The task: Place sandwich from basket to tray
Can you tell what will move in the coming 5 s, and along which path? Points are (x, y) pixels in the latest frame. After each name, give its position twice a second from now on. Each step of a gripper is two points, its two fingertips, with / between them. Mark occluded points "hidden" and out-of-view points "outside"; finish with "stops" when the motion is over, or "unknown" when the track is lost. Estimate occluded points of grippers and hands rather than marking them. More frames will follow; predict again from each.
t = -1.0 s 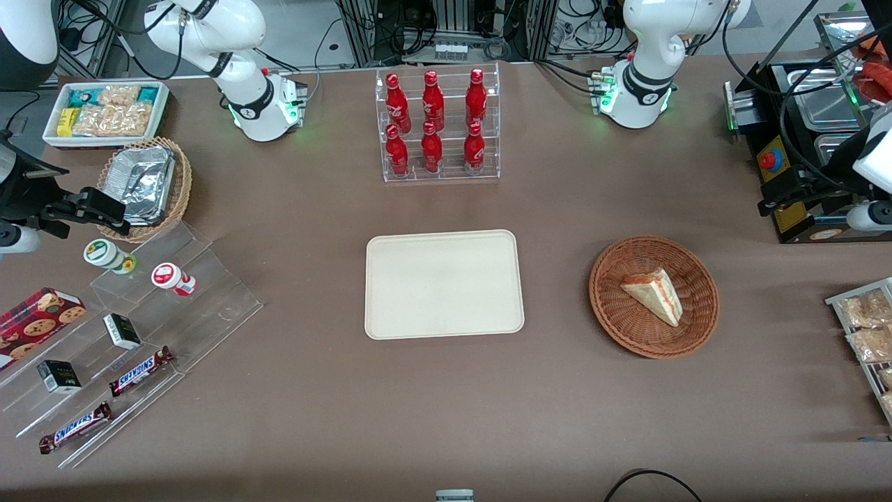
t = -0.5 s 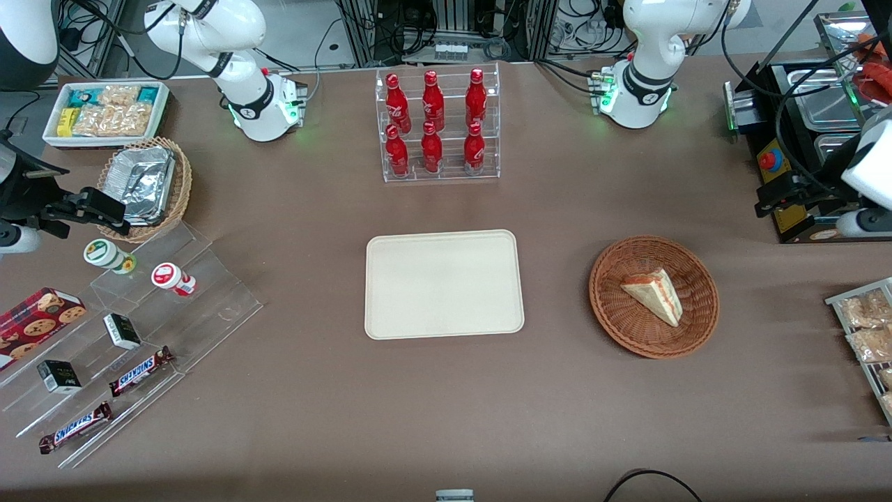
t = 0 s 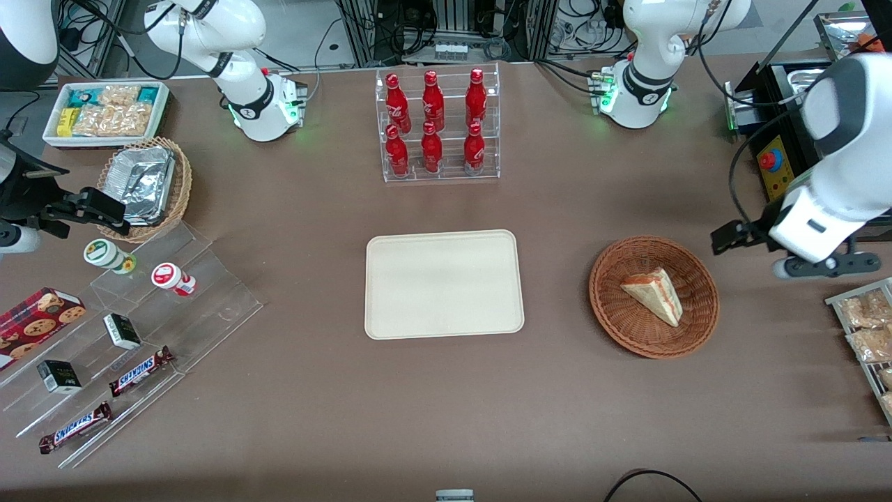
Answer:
triangular sandwich: (655, 296) (655, 296) (655, 296) (655, 296) (655, 296) (658, 298) (617, 286) (539, 284) (469, 280) (450, 278) (441, 277)
gripper: (716, 251)/(765, 247) (670, 284)/(705, 268) (653, 286)/(682, 264) (646, 296)/(672, 273) (643, 295)/(663, 277) (651, 292)/(660, 284) (611, 271)/(617, 268) (528, 257)/(534, 256) (461, 260)/(468, 260) (439, 256)/(445, 256) (440, 261)/(446, 262)

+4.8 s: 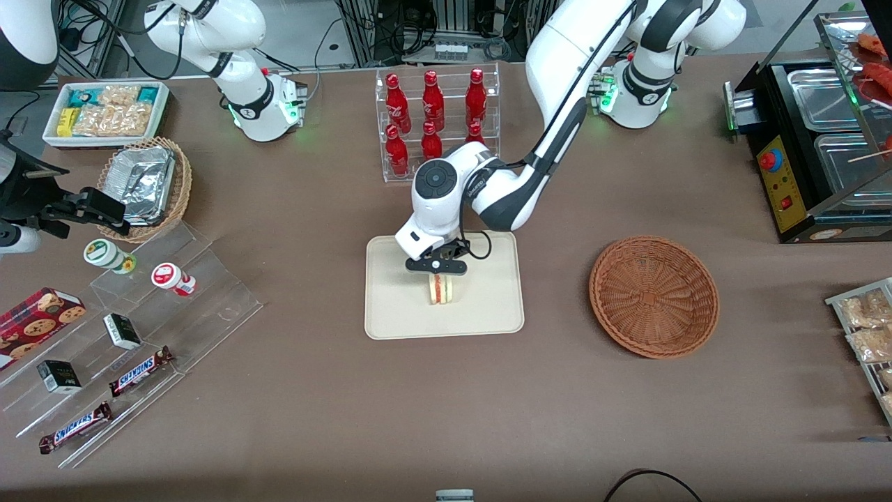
gripper: (438, 260)/(444, 260) (441, 263)/(448, 263) (426, 264)/(459, 264) (456, 252)/(500, 246) (569, 232)/(618, 221) (669, 225)/(723, 217) (770, 216)/(829, 214) (771, 196)/(831, 197) (763, 196)/(823, 197) (746, 197)/(806, 199) unknown

